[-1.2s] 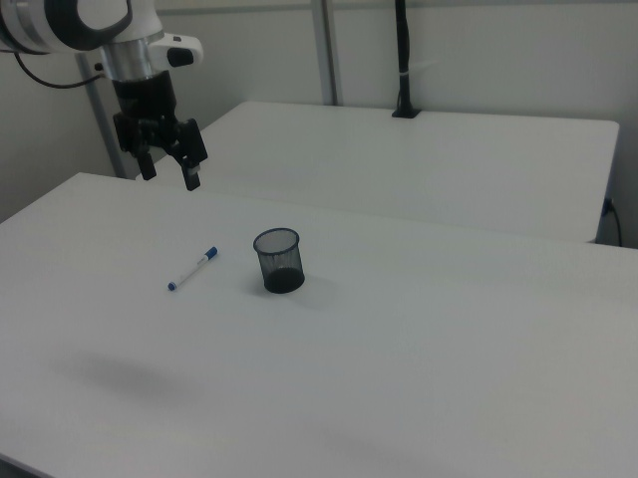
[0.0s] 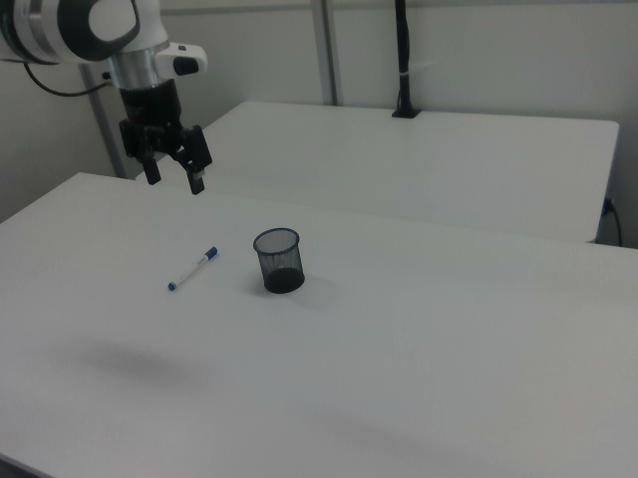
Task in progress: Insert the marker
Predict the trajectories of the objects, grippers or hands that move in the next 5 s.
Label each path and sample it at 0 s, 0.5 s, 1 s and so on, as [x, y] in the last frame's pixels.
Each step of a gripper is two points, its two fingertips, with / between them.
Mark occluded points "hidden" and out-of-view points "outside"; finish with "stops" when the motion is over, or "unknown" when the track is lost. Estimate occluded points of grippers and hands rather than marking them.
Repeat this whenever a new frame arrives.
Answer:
blue and white marker: [193, 269] [193, 269] [193, 269] [193, 269] [193, 269] [194, 266] [206, 240] [217, 213] [232, 192] [261, 199] [280, 206]
gripper: [199, 191]/[159, 183] [185, 200]/[147, 192] [195, 233]/[164, 224] [210, 250]/[180, 243] [207, 265]/[188, 261] [212, 263]/[197, 260] [210, 260]/[204, 259] [223, 235]/[217, 234] [246, 176]/[241, 175] [278, 181]/[272, 180] [297, 198]/[292, 197]

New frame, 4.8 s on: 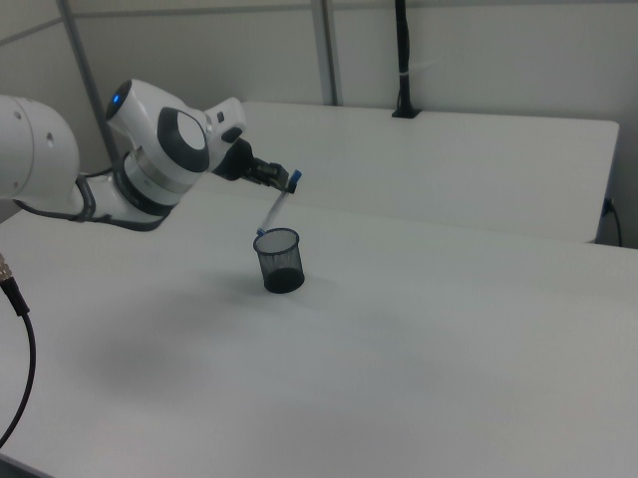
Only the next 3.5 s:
blue and white marker: [279, 203] [281, 211] [284, 218] [285, 227] [283, 239] [281, 250] stops
gripper: [294, 188]/[288, 187] [294, 206]/[289, 205] [296, 200]/[291, 198] [300, 204]/[293, 203] [304, 193]/[279, 188] [272, 173]/[247, 164] [230, 171]/[204, 163] [226, 183]/[186, 180]

